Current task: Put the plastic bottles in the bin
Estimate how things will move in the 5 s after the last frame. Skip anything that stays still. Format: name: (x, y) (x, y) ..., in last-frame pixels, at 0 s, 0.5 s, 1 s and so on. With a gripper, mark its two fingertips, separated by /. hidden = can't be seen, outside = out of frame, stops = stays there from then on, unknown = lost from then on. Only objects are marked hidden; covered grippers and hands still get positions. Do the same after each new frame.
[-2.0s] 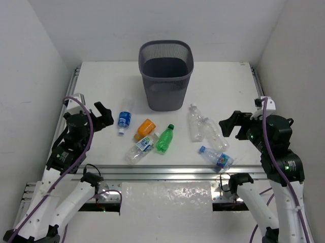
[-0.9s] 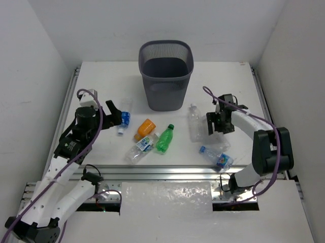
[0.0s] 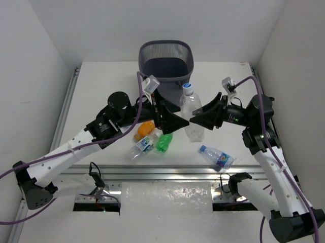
clear unlabelled bottle: (191, 108) (194, 106) (151, 35) hidden hidden hidden hidden hidden hidden hidden hidden
clear unlabelled bottle: (196, 123) (196, 123) (196, 123) (196, 122) (195, 120) (191, 113) (188, 106) (164, 39) (159, 78) hidden hidden
blue-capped bottle with colourful label: (217, 157) (217, 156) (216, 158) (216, 158) (217, 157) (217, 158) (216, 158) (216, 158) (216, 157) (213, 155) (184, 117)
robot's left gripper: (182, 110)/(189, 123) (195, 106)/(197, 108) (147, 30)/(154, 28) (150, 44)/(170, 42) (136, 58)/(156, 56) (181, 111)/(191, 121) (193, 107)/(193, 108) (160, 37)/(168, 36) (153, 54)/(172, 52) (125, 80)/(144, 79) (178, 133)/(184, 145)
robot's right gripper: (191, 118)/(192, 113) (192, 128)/(190, 113) (199, 109)/(215, 110) (195, 121)/(210, 122) (198, 122)/(201, 122) (192, 114)/(194, 111) (190, 119)/(190, 112) (203, 118)/(219, 115) (202, 151)/(217, 144) (207, 155)/(213, 152) (180, 114)/(184, 111)

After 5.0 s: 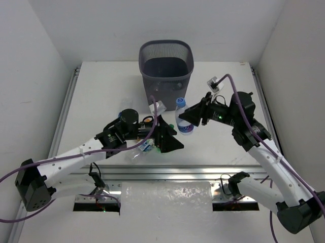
blue-capped bottle with colourful label: (184, 117) (178, 115) (180, 117) (174, 78) (166, 55) (172, 83) (173, 86) stops
green bottle: (165, 139) (165, 139) (165, 139) (165, 139) (165, 139) (165, 139) (166, 139) (181, 135) (177, 120) (167, 81) (165, 76)
robot's left gripper: (178, 133)/(184, 145) (182, 122)/(187, 136) (181, 118)/(185, 130) (185, 94)/(190, 96) (154, 50)/(173, 47) (133, 61)/(155, 59) (114, 92)/(134, 91) (142, 108)/(158, 110) (178, 125)/(186, 129) (171, 85)/(179, 86) (145, 39)/(163, 35)
robot's right gripper: (180, 114)/(184, 111) (178, 115)/(177, 110) (179, 118)/(178, 113) (189, 96)/(198, 91) (204, 106)/(221, 107) (170, 127)/(186, 128) (162, 134)/(176, 136) (178, 137)/(187, 136) (173, 137)/(178, 128) (185, 128)/(201, 120) (186, 133)/(203, 126)

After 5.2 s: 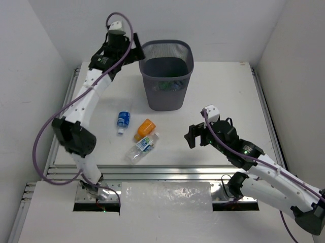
white-capped bottle with blue label: (124, 117) (124, 117) (121, 112) (136, 109) (151, 111) (168, 75) (177, 52) (170, 65) (167, 66) (164, 67) (164, 67)
orange bottle: (145, 129) (145, 129) (145, 129) (145, 129) (145, 129) (145, 129) (145, 129) (141, 127) (136, 124) (135, 121) (150, 118)
robot's left gripper: (125, 57)/(143, 52) (114, 108)/(130, 103) (120, 120)/(126, 119) (142, 109)/(146, 112) (158, 124)/(159, 129) (128, 107)/(145, 108) (129, 124)/(146, 127) (132, 129)/(148, 132) (139, 128)/(148, 130) (134, 116)/(143, 116) (155, 118)/(158, 123)
robot's right gripper: (186, 135)/(202, 128) (184, 141)/(200, 133) (182, 144)/(196, 135) (159, 131)/(165, 116) (145, 111)/(150, 101) (168, 69)/(176, 65) (167, 31)/(186, 25) (180, 68)/(198, 59) (179, 94)/(193, 83) (174, 103)/(183, 92) (154, 109)/(158, 100)

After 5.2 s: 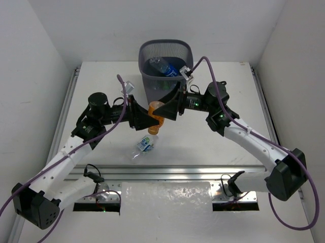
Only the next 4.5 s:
orange bottle: (156, 117) (165, 93) (168, 68) (167, 77) (165, 83) stops
clear bottle with green, white and blue label: (142, 148) (142, 148) (142, 148) (142, 148) (142, 148) (167, 130) (179, 130) (184, 66) (178, 56) (175, 62)
robot's left gripper: (156, 117)/(159, 122) (148, 106)/(158, 113) (129, 118)/(146, 120) (135, 137)/(151, 141) (141, 147)/(147, 150) (168, 129)/(172, 134) (179, 131)/(181, 137) (122, 106)/(141, 106) (109, 116)/(130, 114) (89, 101)/(108, 92)
robot's right gripper: (153, 111)/(155, 103) (157, 102)/(161, 97) (166, 31)/(181, 28) (174, 58)/(191, 54) (180, 98)/(194, 92) (181, 126)/(185, 116) (182, 126)/(180, 120) (186, 61)/(193, 55) (166, 45)/(183, 39) (208, 92)/(229, 87)

